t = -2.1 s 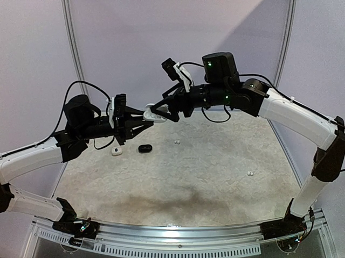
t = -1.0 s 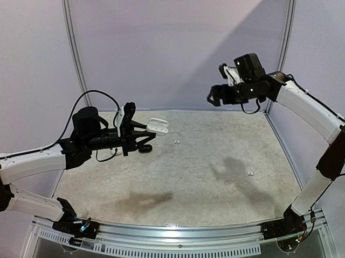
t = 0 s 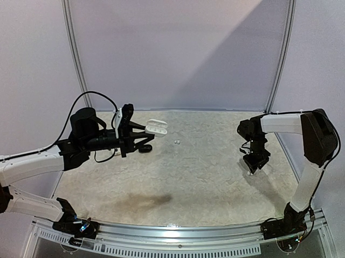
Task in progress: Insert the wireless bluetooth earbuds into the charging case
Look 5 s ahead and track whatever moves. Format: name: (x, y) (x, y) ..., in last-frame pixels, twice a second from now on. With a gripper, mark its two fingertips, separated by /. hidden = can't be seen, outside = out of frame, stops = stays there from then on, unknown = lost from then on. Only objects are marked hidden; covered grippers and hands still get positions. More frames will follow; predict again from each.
white charging case: (156, 128) (156, 128) (156, 128) (156, 129) (156, 130) (156, 131) (155, 131) (155, 131) (155, 131) (156, 133) (160, 136)
white earbud: (250, 173) (250, 174) hidden hidden hidden (215, 182) (215, 180) (216, 180) (218, 182) hidden hidden
robot's left gripper: (152, 131)/(154, 137) (152, 131)/(154, 137) (152, 131)/(154, 137) (152, 132)/(154, 138) (152, 132)/(153, 138) (152, 134)/(153, 139) (151, 133)/(153, 139) (151, 134)/(153, 140) (151, 134)/(153, 140) (151, 135)/(152, 141) (157, 141)/(157, 149)
robot's right gripper: (253, 172)/(260, 168) (251, 175)/(256, 172) (248, 179)/(250, 178) (235, 180)/(236, 180) (218, 185)/(220, 183) (215, 185)/(220, 181) (214, 183)/(218, 180) (215, 183)/(218, 180) (217, 182)/(218, 181) (217, 172)/(217, 172) (198, 121)/(199, 121)

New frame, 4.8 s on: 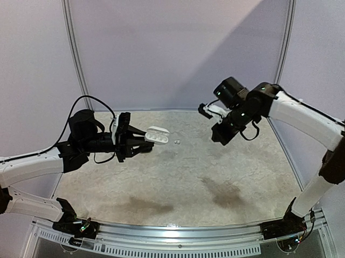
white charging case: (157, 135) (163, 138) (163, 141) (163, 141) (163, 144) stops
white earbud: hidden (169, 118) (155, 138) (157, 139) (157, 141) (156, 142) (161, 139) (167, 144) (171, 146) (169, 146) (168, 146)
robot's left gripper: (153, 137)/(153, 144) (159, 140)/(159, 147) (160, 142)/(160, 149) (160, 142)/(160, 149) (160, 143)/(160, 150) (160, 144)/(160, 152) stops
robot's right gripper: (213, 141)/(213, 141) (175, 120)/(176, 119) (159, 140)/(159, 140) (163, 141)/(163, 140) (161, 143)/(162, 142) (161, 144)/(161, 143) (167, 140)/(167, 139) (171, 145)/(171, 144) (175, 147)/(176, 146) (174, 146)/(174, 145) (172, 146)/(172, 146)

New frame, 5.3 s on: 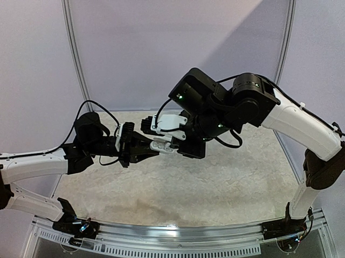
white charging case: (163, 145) (163, 145) (163, 143) (162, 141) (162, 139) (161, 136) (160, 136) (160, 132) (161, 128) (163, 139) (164, 140)
robot's left gripper: (159, 145)/(159, 153) (159, 145)/(159, 152) (159, 143)/(159, 150) (159, 139)/(159, 146) (159, 137)/(159, 144) (158, 135)/(158, 142) (158, 136)/(157, 143) (158, 136)/(157, 143) (159, 136)/(159, 151) (159, 137)/(159, 150) (160, 139)/(160, 149)
robot's right gripper: (172, 146)/(172, 146) (171, 149)/(171, 146) (171, 150)/(172, 143) (172, 143)/(174, 130) (171, 143)/(177, 119) (169, 146)/(173, 129) (163, 143)/(165, 132) (165, 143)/(166, 136) (166, 134)/(167, 127) (169, 143)/(170, 137) (170, 145)/(171, 138)

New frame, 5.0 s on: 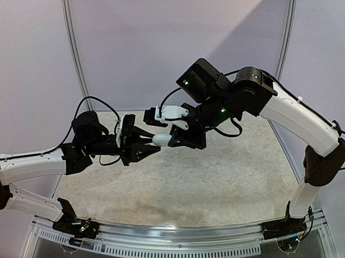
white charging case: (164, 140) (164, 141) (164, 141) (163, 144) (163, 150) (164, 149) (166, 141) (161, 130) (153, 122) stops
white earbud: hidden hidden hidden hidden (169, 153) (169, 151) (171, 143) (165, 131) (157, 123) stops
robot's left gripper: (160, 139)/(160, 149) (161, 140)/(161, 148) (161, 140)/(161, 147) (159, 142)/(160, 151) (159, 150)/(159, 158) (159, 149)/(159, 156) (162, 145)/(163, 150) (156, 132)/(158, 136) (147, 126)/(150, 130) stops
robot's right gripper: (170, 145)/(171, 138) (170, 145)/(170, 139) (165, 145)/(167, 130) (164, 149)/(166, 134) (162, 146)/(164, 131) (164, 142)/(167, 128) (159, 132)/(163, 119) (177, 92)/(187, 87) (175, 123)/(187, 120) (172, 139)/(182, 136) (174, 141)/(179, 140)

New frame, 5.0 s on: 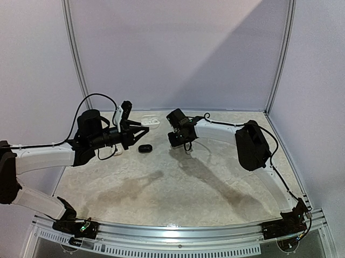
white charging case: (150, 121) (148, 120) (149, 122) (150, 124) (149, 125) (149, 125) (149, 125) (149, 125) (149, 127) (152, 132) (154, 140)
white earbud: (155, 122) (153, 121) (154, 123) (155, 125) (154, 126) (154, 126) (154, 126) (154, 126) (154, 128) (157, 134) (159, 140)
white earbud: hidden hidden hidden hidden (177, 182) (177, 182) (177, 183) (176, 183) (175, 184) hidden (158, 124)
robot's left gripper: (145, 126)/(148, 129) (144, 125)/(146, 128) (145, 127)/(147, 131) (145, 128)/(148, 132) (145, 129)/(147, 133) (145, 129)/(147, 133) (145, 129)/(147, 133) (145, 129)/(147, 134) (144, 130)/(146, 134) (148, 136)/(149, 141) (150, 142)/(151, 148)
robot's right gripper: (174, 141)/(179, 140) (179, 147)/(182, 146) (178, 169)/(180, 167) (172, 187)/(178, 180) (175, 178)/(181, 173) (177, 178)/(181, 175) (177, 181)/(181, 179) (176, 183)/(178, 181) (176, 183)/(176, 183) (182, 128)/(182, 127) (149, 130)/(149, 129)

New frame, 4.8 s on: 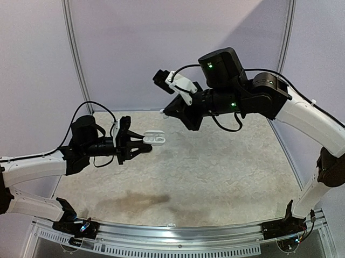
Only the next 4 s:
white charging case: (154, 138) (155, 142) (154, 144) (153, 143) (148, 134) (144, 118) (138, 155) (134, 170) (131, 172)
white earbud: (164, 113) (151, 137) hidden hidden hidden hidden hidden hidden hidden
robot's left gripper: (149, 140)/(150, 146) (151, 144)/(151, 151) (151, 145)/(151, 151) (151, 146)/(151, 152) (144, 135)/(146, 142) (137, 117)/(139, 123) (135, 163)/(137, 167) (129, 168)/(132, 170) (107, 132)/(120, 145)
robot's right gripper: (165, 112)/(166, 112) (150, 142)/(150, 141) (150, 143)/(150, 142) (151, 149)/(151, 140) (154, 129)/(157, 117) (167, 111)/(174, 101) (193, 124)/(206, 117) (195, 139)/(213, 131) (233, 124)/(255, 126)

